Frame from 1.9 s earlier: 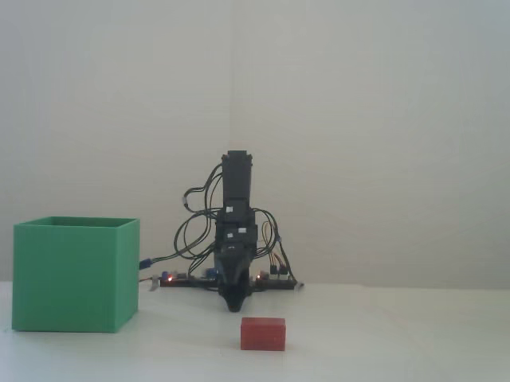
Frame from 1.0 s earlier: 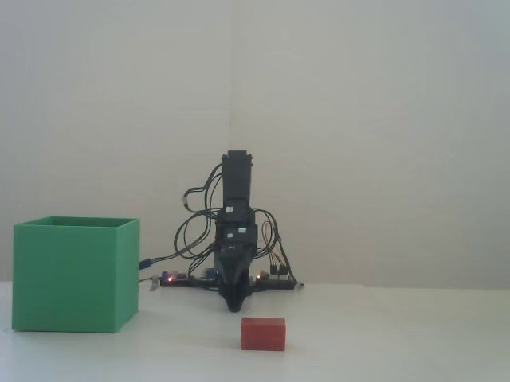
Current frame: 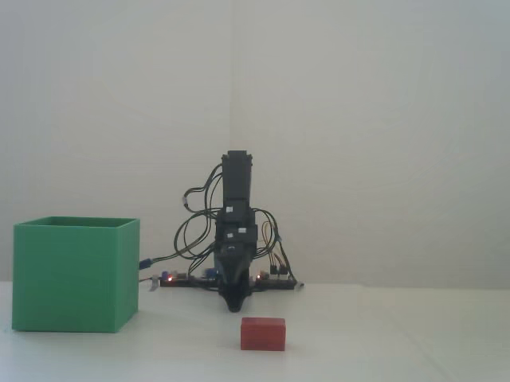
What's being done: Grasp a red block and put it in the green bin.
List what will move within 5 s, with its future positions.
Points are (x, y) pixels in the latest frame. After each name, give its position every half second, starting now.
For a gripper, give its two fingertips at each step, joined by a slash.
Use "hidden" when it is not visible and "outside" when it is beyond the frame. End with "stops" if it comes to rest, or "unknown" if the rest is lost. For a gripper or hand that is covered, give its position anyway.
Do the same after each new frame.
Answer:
red block: (263, 334) (263, 334) (263, 334) (263, 334) (263, 334) (263, 334) (263, 334) (263, 334) (263, 334) (262, 334) (250, 306)
black robot gripper: (232, 283)/(234, 310) (234, 274)/(237, 301) (242, 236)/(243, 263) (267, 234)/(262, 259) (278, 254)/(266, 264) (273, 269)/(269, 271) (271, 288)/(269, 288) (271, 308)/(269, 307) (269, 325)/(267, 321) (268, 342)/(265, 334) (252, 313)/(251, 309)

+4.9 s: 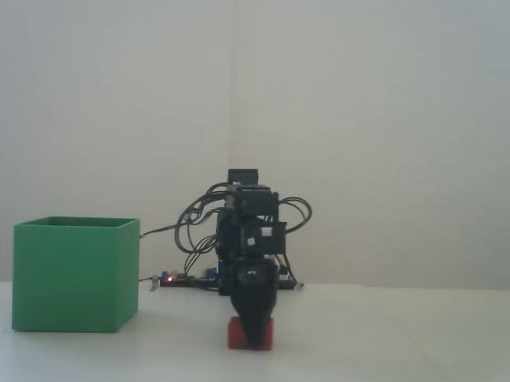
red block: (251, 333) (245, 197) (149, 130) (100, 176) hidden hidden hidden hidden hidden hidden hidden
black robot gripper: (256, 345)/(254, 337) (237, 185)/(240, 197) (144, 111)/(162, 135) (90, 160)/(110, 178) (79, 142)/(101, 170) (161, 90)/(176, 129) (198, 93)/(215, 128) (210, 145)/(228, 173) (216, 223)/(233, 248) (223, 272)/(236, 298) (225, 280)/(236, 308)

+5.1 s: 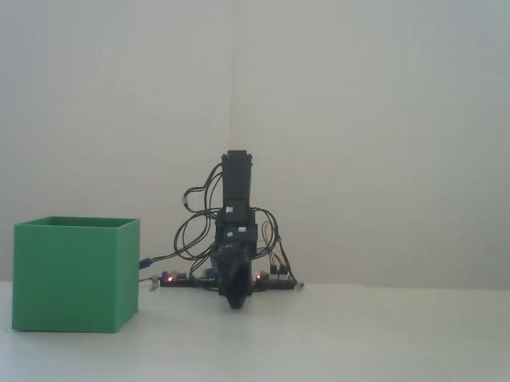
black robot gripper: (225, 279)/(236, 307) (226, 284)/(237, 310) (226, 285)/(237, 310) (232, 285)/(237, 310) (237, 285)/(239, 310) stops

